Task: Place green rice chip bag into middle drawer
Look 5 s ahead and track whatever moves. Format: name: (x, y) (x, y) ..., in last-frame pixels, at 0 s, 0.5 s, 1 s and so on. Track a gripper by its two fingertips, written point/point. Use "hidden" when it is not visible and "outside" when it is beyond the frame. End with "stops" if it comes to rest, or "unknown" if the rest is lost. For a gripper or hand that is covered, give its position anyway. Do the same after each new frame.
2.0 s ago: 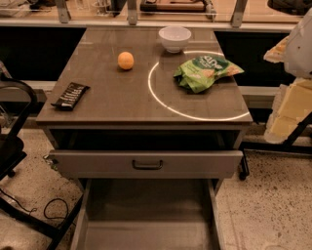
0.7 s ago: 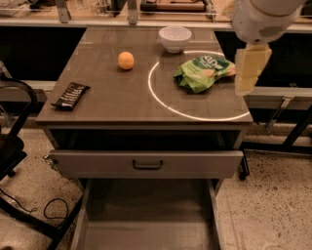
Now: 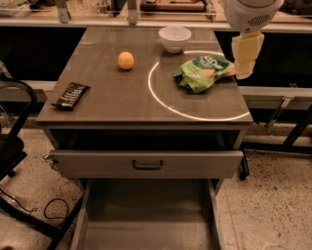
robot gripper: (242, 77)/(219, 2) (240, 77)/(218, 3) (237, 77)/(214, 11) (233, 78)/(209, 21) (229, 80)/(201, 30) (220, 86)/(189, 43) (214, 92)/(181, 54) (210, 94)/(181, 62) (208, 94)/(182, 66) (206, 92)/(184, 67) (204, 90)/(185, 69)

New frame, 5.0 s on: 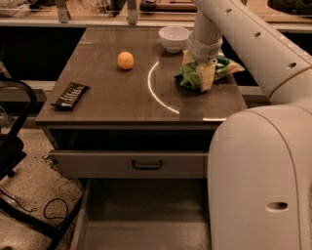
green rice chip bag: (207, 72) (204, 68) (201, 65) (178, 49) (173, 41) (180, 43) (209, 57) (235, 122) (222, 173) (203, 198) (199, 200)
robot gripper: (204, 90)/(185, 69) (200, 86)/(183, 65) (196, 83)/(181, 62) (176, 67)/(162, 47) (175, 58)/(160, 39) (178, 63)/(164, 42) (198, 83)/(181, 58) (223, 142)/(206, 112) (210, 192)/(197, 161) (193, 217)/(183, 185) (189, 218)/(179, 186)

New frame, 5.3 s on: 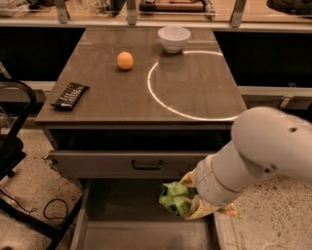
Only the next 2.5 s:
green rice chip bag: (196, 201) (184, 212) (175, 211) (175, 212) (175, 214) (174, 215)
robot gripper: (186, 218)/(177, 187) (174, 227)/(168, 201) (165, 224)/(161, 201) (164, 225)/(161, 201) (165, 228)/(161, 201) (165, 230)/(161, 201)

